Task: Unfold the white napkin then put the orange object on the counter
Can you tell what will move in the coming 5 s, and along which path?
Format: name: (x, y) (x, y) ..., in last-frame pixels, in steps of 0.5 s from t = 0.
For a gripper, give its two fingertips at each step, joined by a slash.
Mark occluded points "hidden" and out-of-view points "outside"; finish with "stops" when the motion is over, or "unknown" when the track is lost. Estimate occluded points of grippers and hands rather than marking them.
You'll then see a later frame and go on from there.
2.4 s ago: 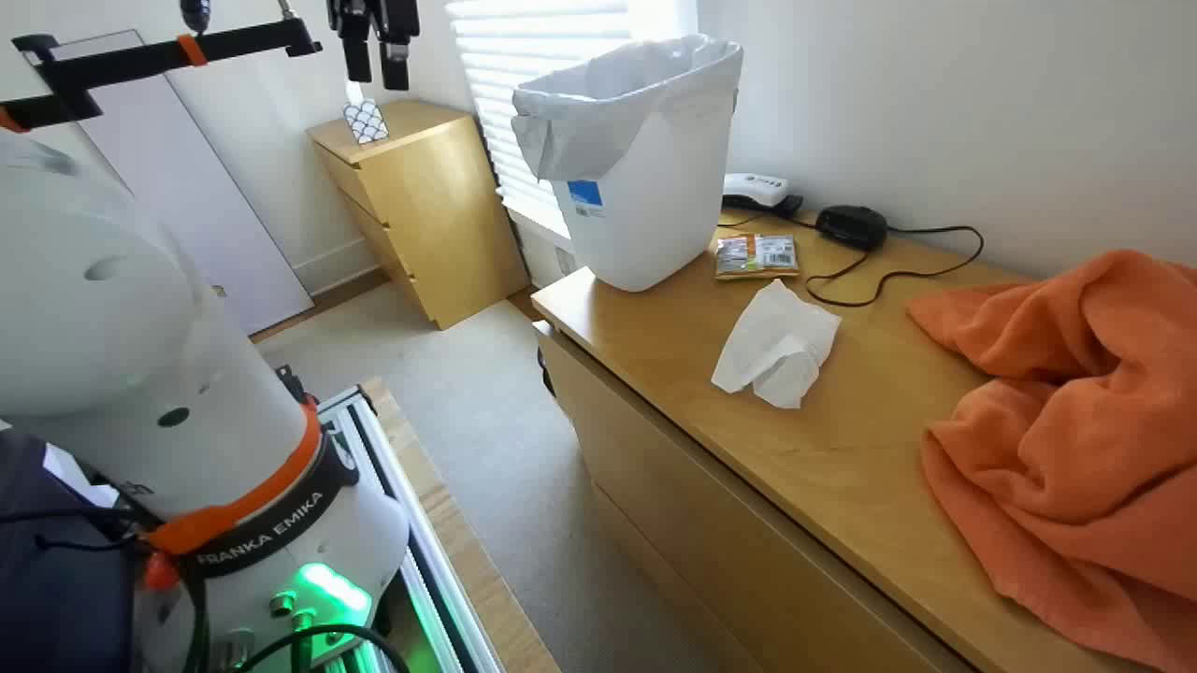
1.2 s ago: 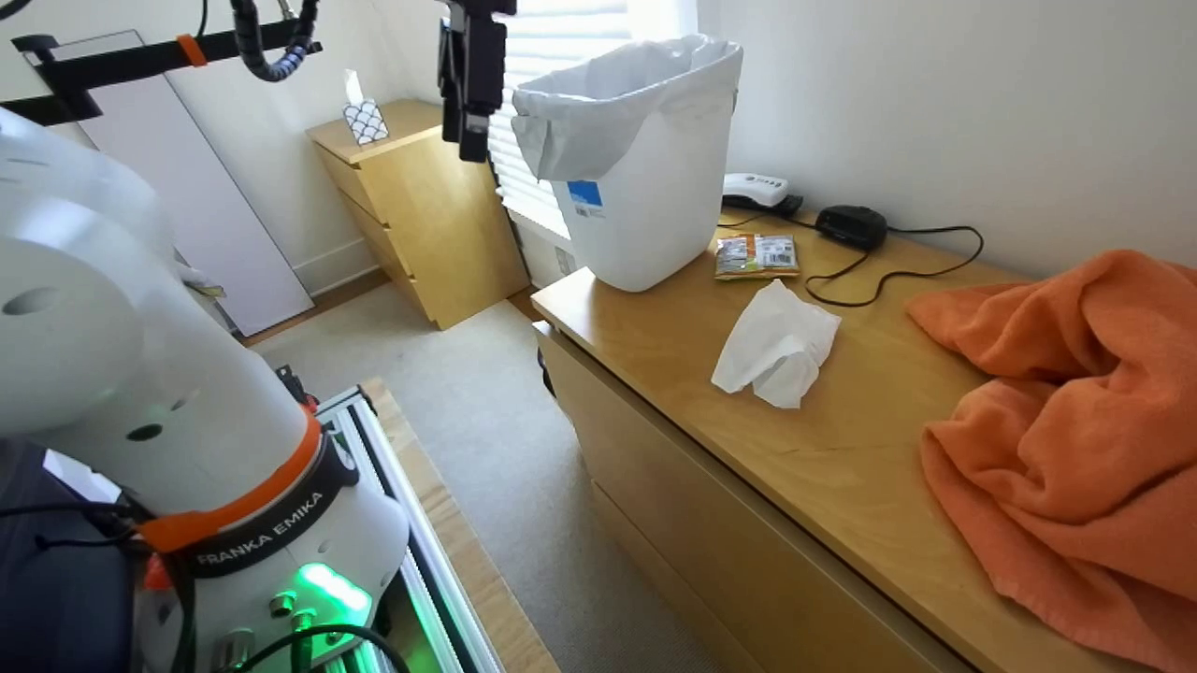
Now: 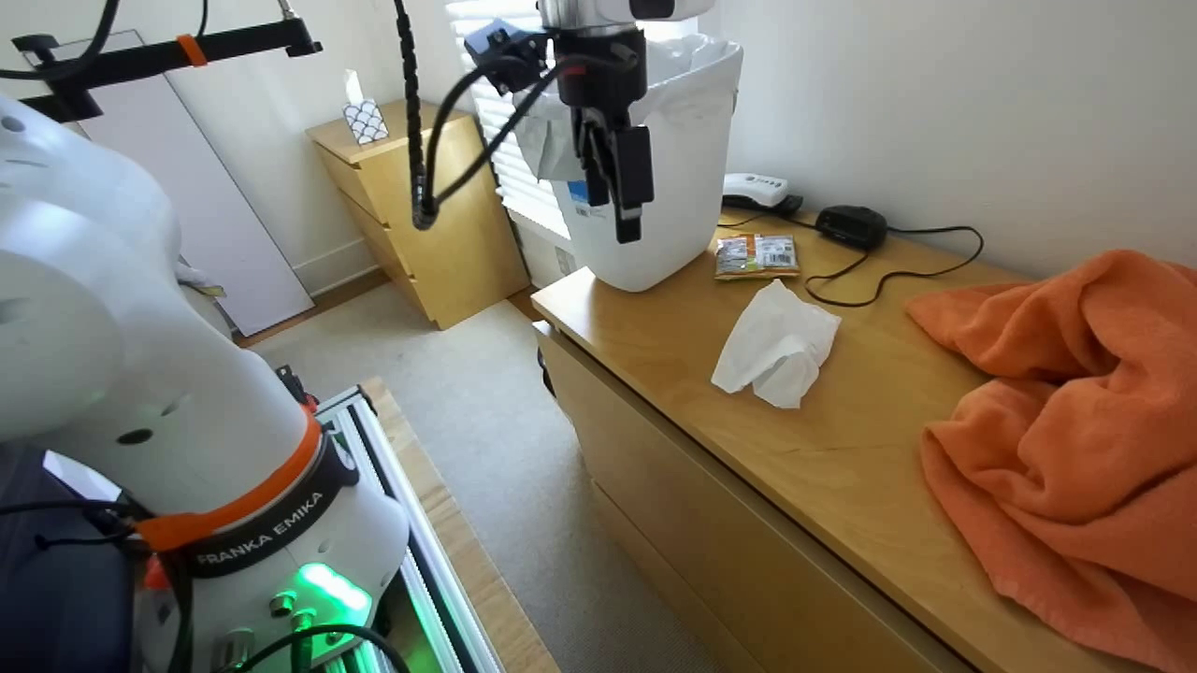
white napkin: (776, 346) (776, 346) (776, 346) (776, 346) (776, 346) (776, 346) (782, 351) (791, 362) (806, 370) (819, 372) (838, 373)
gripper: (630, 240)/(601, 207) (675, 284)/(645, 243) (696, 303)/(660, 266) (734, 341)/(691, 308) (750, 358)/(708, 328) (761, 359)/(730, 339) (761, 349)/(754, 345) (785, 341)/(784, 341) (850, 343)/(850, 343) (872, 363)/(871, 363) (917, 370)/(898, 349)

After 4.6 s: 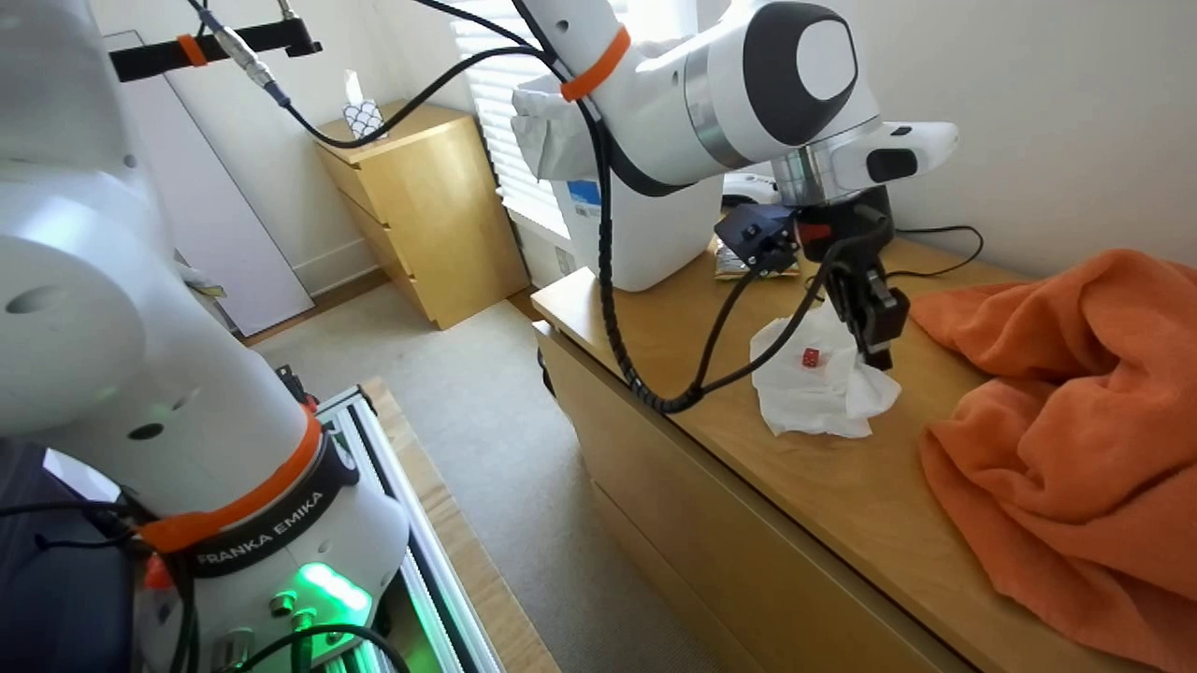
white napkin: (821, 372) (842, 374) (857, 380) stops
small orange die: (810, 357) (810, 357) (810, 357) (810, 357) (810, 357) (810, 357) (810, 357) (810, 357) (803, 346) (790, 324) (778, 302)
gripper: (879, 368)/(875, 365) (926, 364)/(902, 339) (938, 335)/(912, 297) (846, 341)/(838, 299) (806, 355)/(803, 309) (801, 366)/(798, 324) (813, 366)/(808, 331) (819, 366)/(815, 339) (820, 363)/(818, 352) (826, 347)/(824, 338) (806, 305)/(803, 297)

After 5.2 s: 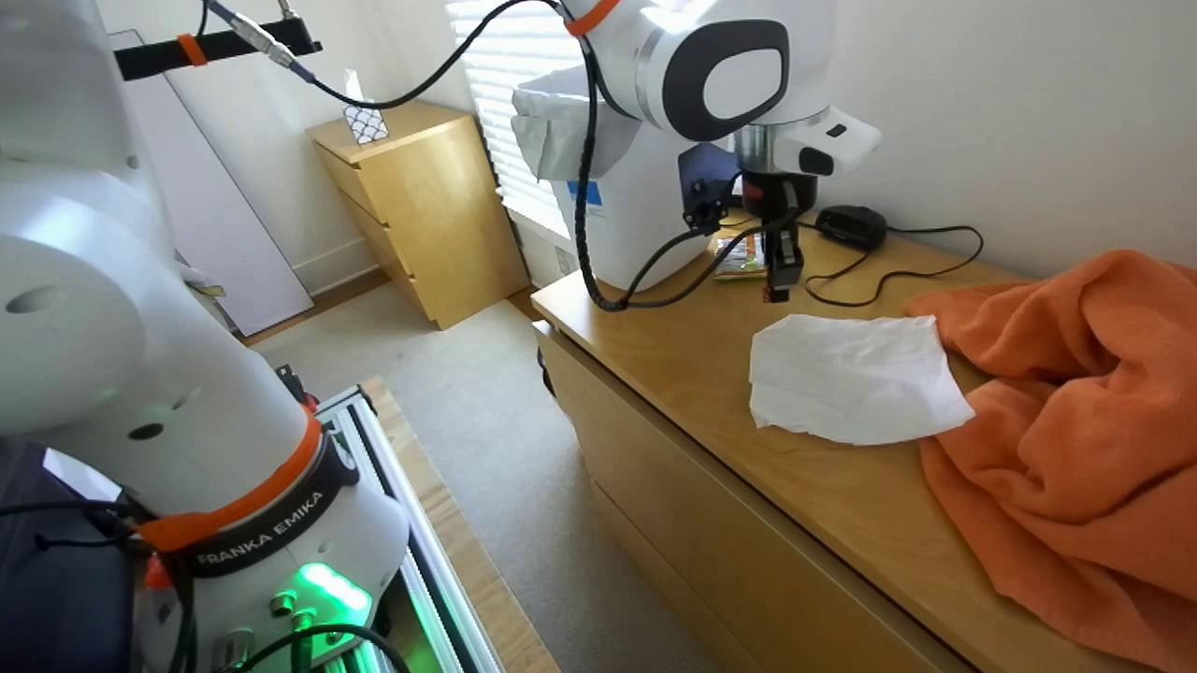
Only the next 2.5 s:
small orange die: (772, 293) (758, 314) (744, 335) (733, 351) stops
gripper: (779, 300)/(776, 292) (737, 319)/(734, 312) (733, 337)/(728, 327) (741, 347)/(726, 318) (762, 339)/(738, 300) (794, 308)/(760, 269)

